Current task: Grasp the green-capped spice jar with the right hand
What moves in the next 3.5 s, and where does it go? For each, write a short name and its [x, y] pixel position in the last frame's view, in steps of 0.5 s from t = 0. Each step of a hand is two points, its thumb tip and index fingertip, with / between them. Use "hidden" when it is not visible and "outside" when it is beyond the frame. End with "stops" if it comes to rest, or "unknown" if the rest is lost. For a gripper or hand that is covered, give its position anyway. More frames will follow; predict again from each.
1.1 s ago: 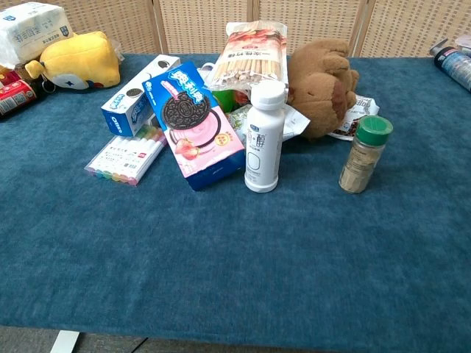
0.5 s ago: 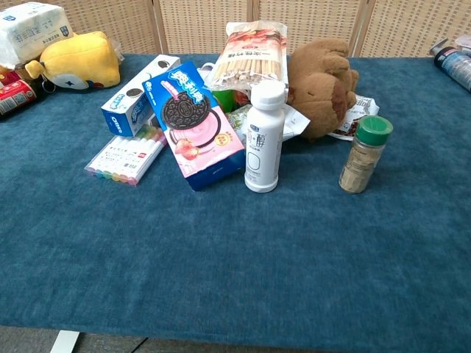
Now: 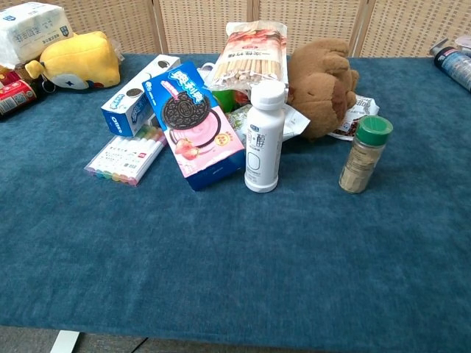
green-capped spice jar: [364, 155] [364, 155] [364, 155] [364, 155] [364, 155] [364, 155] [369, 165] [374, 163]
five-fingered robot hand: outside [446, 179]/[434, 105] [401, 182]/[397, 114] [368, 179]/[374, 115] [355, 175]/[363, 115] [338, 168]/[352, 110] [334, 163]/[348, 139] [336, 153]/[351, 139]

